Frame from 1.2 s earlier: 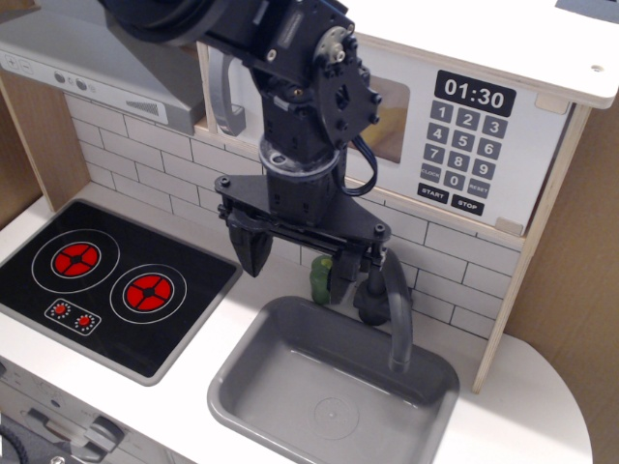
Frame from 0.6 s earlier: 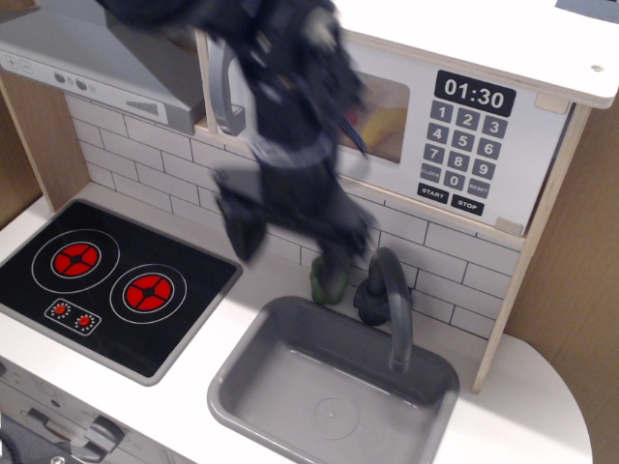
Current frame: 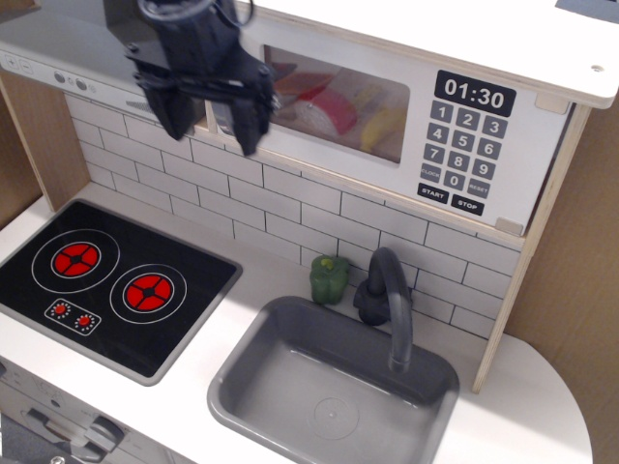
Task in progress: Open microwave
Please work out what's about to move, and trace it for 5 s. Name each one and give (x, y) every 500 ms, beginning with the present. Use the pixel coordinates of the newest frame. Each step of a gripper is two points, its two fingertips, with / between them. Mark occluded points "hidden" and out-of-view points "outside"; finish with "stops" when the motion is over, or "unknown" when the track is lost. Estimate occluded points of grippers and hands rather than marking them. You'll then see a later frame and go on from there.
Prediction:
white microwave door: (377, 126) (377, 126) (377, 126) (377, 126) (370, 135) (362, 146) (356, 157) (350, 167) (359, 186) (384, 229) (408, 271)
black robot gripper: (177, 139)/(249, 156) (162, 105)/(233, 116) (181, 97)/(241, 105) (202, 92)/(239, 97) (189, 120)/(224, 125) (171, 150)/(213, 156) outside outside (38, 146)/(100, 161) (132, 217)/(214, 238) (225, 288)/(327, 315)

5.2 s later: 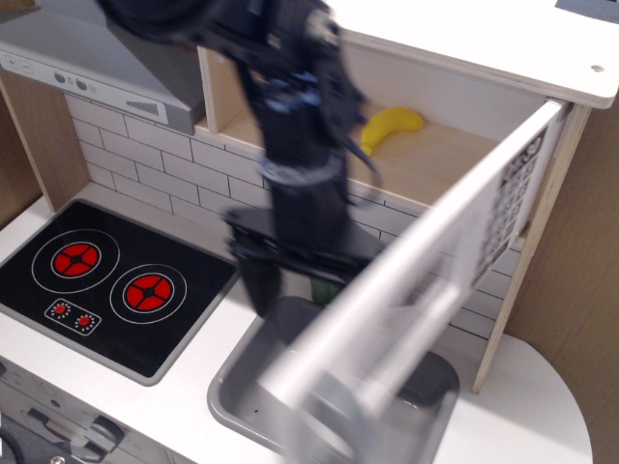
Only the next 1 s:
white microwave door: (418, 288) (470, 298) (522, 307)
black robot gripper: (263, 316)/(372, 346) (293, 289)/(397, 314) (322, 261)/(421, 281)

